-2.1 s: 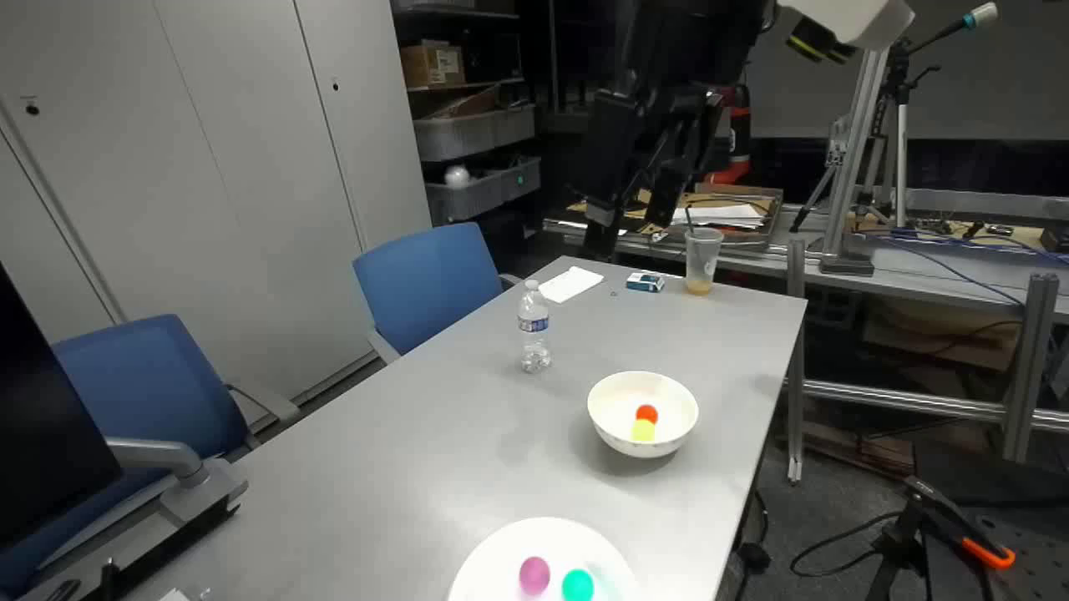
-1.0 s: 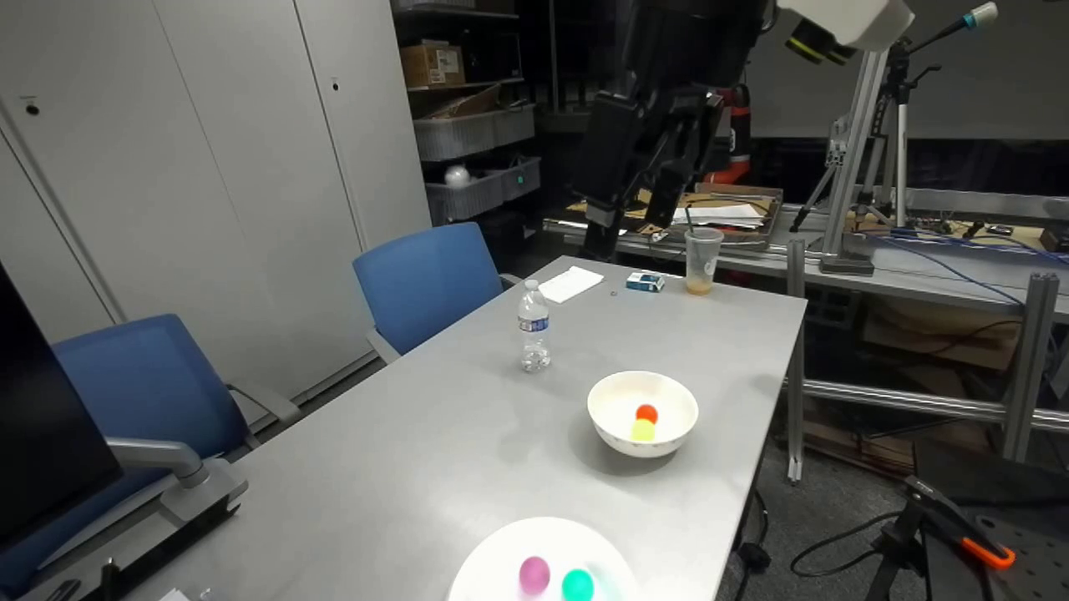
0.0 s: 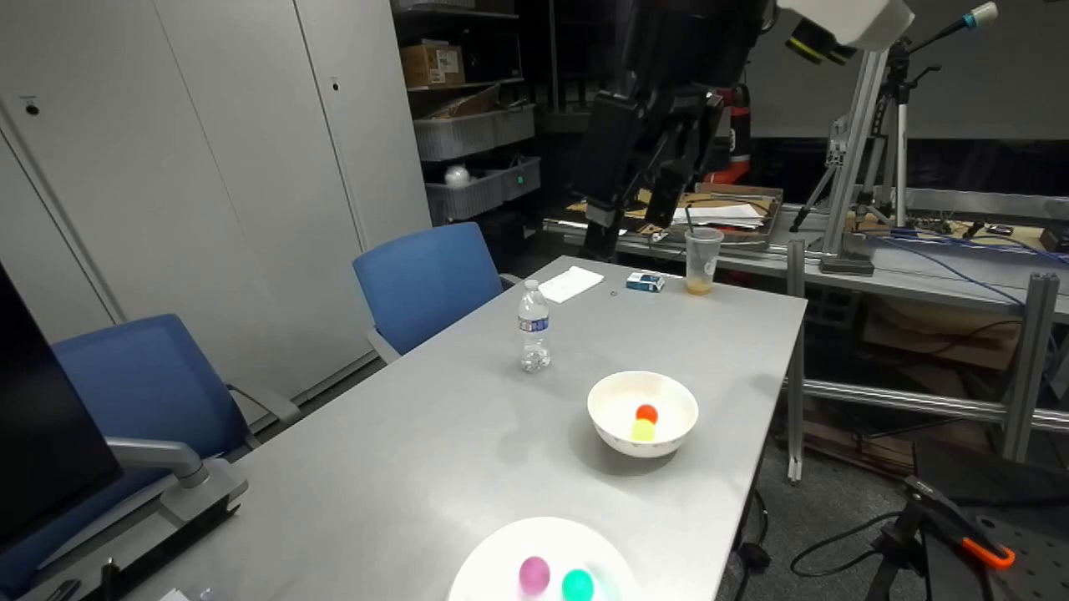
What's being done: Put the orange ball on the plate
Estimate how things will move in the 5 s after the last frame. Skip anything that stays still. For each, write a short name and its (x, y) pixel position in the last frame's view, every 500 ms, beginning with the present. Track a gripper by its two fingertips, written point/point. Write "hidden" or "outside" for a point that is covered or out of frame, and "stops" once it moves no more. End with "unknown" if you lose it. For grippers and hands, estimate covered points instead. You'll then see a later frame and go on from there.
gripper: (655, 220)/(601, 247) (656, 222)/(602, 249) (688, 229)/(637, 256) (722, 224)/(667, 248) (724, 226)/(667, 249) (739, 264)/(672, 284) (744, 320)/(677, 331) (732, 341)/(668, 346) (731, 341)/(668, 345) (717, 372)/(658, 369) (684, 397)/(628, 391)

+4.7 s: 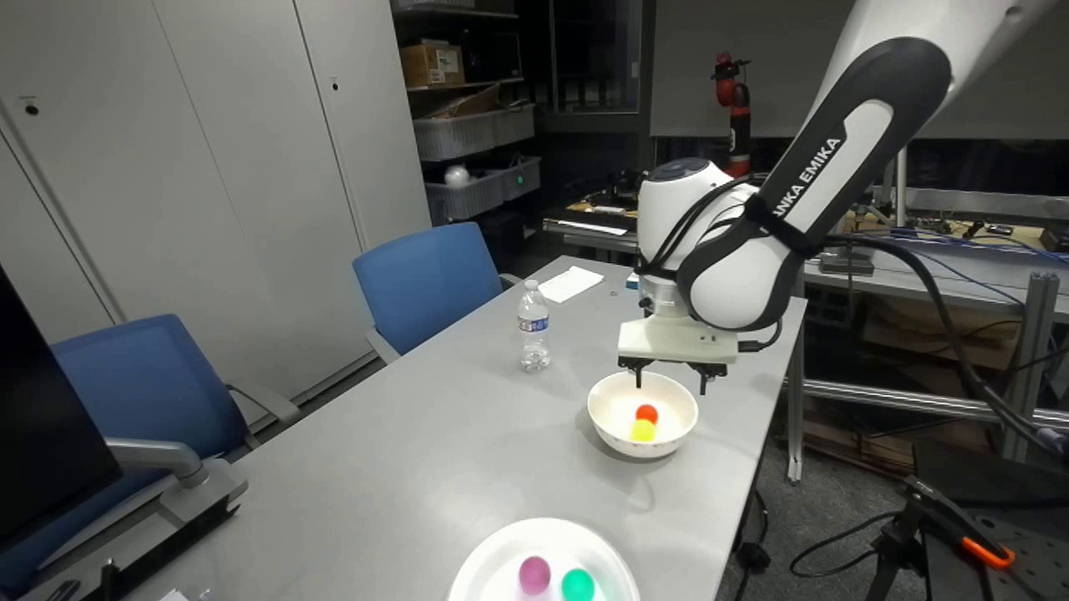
orange ball: (646, 414) (646, 414) (646, 414) (646, 414) (646, 414) (648, 414) (635, 406) (616, 393) (596, 381) (566, 399) (543, 477)
gripper: (701, 389)/(643, 384) (682, 398)/(628, 392) (678, 404)/(626, 395) (678, 411)/(628, 399) (676, 418)/(627, 405) (670, 418)/(633, 408) (658, 415)/(637, 409) (647, 412)/(626, 406) (613, 382)/(592, 377) (579, 399)/(555, 394) (556, 479)/(528, 474)

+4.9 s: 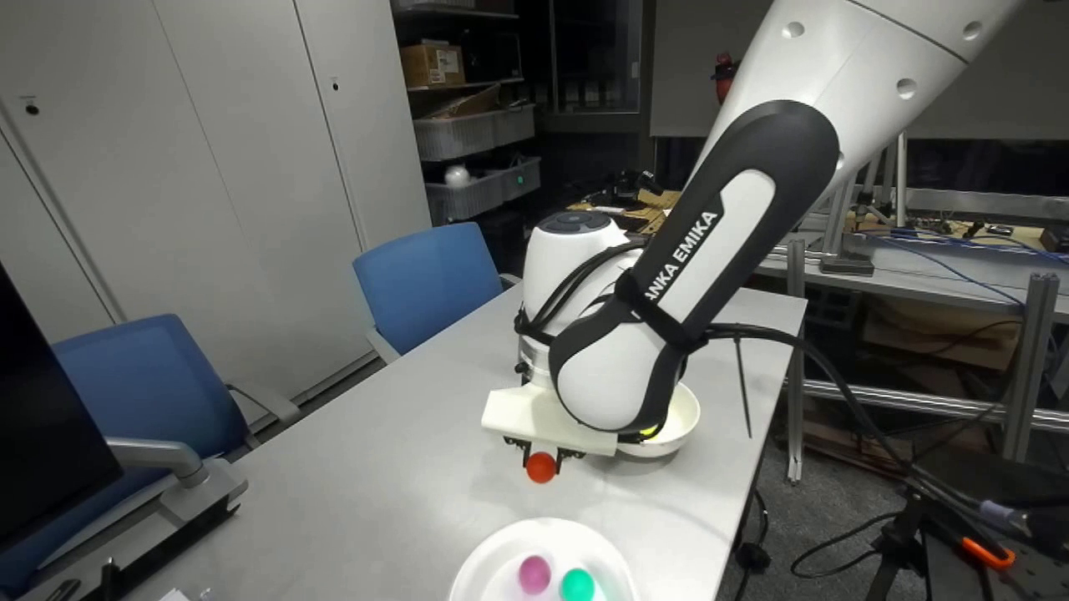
orange ball: (541, 467) (552, 538) (563, 561) (561, 569) (565, 559) stops
gripper: (556, 467)/(529, 461) (568, 538)/(538, 534) (595, 552)/(540, 548) (610, 538)/(541, 535) (616, 482)/(547, 482) (630, 390)/(561, 396) (666, 337)/(593, 347) (682, 333)/(608, 344) stops

